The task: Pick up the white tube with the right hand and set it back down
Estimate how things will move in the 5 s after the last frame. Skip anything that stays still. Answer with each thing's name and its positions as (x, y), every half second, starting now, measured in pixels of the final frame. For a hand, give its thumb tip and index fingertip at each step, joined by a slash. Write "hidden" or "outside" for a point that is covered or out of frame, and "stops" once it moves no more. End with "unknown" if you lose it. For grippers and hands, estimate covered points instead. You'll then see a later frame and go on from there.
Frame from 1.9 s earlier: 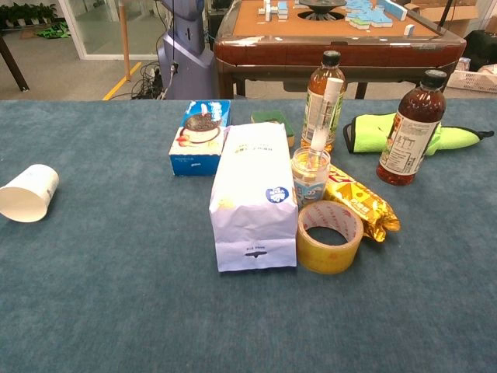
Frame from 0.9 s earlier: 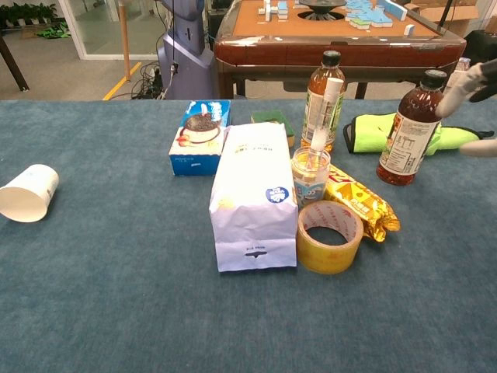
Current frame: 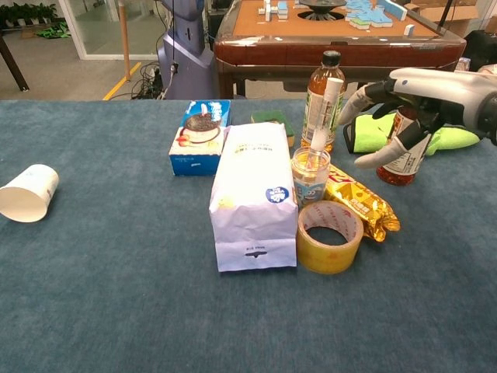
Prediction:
clear test tube with white stopper: (321, 137) (304, 138) (302, 139) (301, 141) (301, 141) (301, 141) (301, 141) (301, 139) (304, 134) (322, 93) (373, 58)
right robot hand: (356, 163)/(340, 123) (332, 167)/(315, 124) (324, 165)/(306, 120) (329, 152)/(314, 111) (315, 140)/(304, 114) (303, 142)/(296, 120) (302, 147)/(297, 129) (300, 144)/(295, 131) (302, 138)/(294, 132) (320, 96)/(309, 92) (384, 25)/(367, 24)

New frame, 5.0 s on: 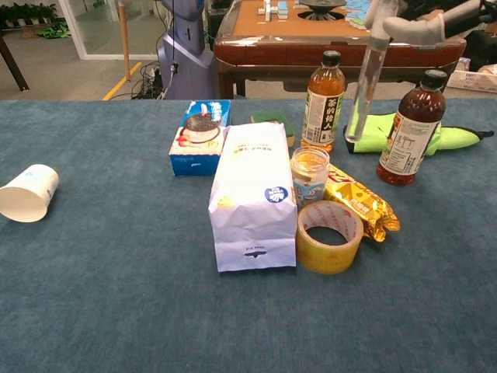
clear test tube with white stopper: (373, 58) (390, 75) (391, 87) (395, 91) (410, 97) (420, 101) (415, 102) (424, 96) (409, 84) (357, 69) (329, 79)
right robot hand: (384, 25)/(367, 24) (394, 64)/(377, 62) (393, 83)/(376, 80) (399, 88)/(380, 86) (414, 96)/(396, 92) (424, 101)/(405, 96) (420, 100)/(401, 95) (427, 98)/(409, 91) (414, 81)/(396, 76) (363, 57)/(348, 54) (331, 74)/(318, 71)

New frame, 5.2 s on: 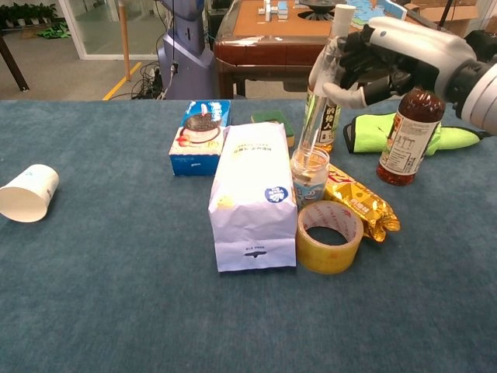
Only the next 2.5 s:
clear test tube with white stopper: (324, 88) (320, 129) (315, 149) (313, 153) stops
right robot hand: (324, 88)/(311, 85) (319, 129)/(308, 116) (355, 132)/(345, 109) (394, 120)/(384, 92) outside outside

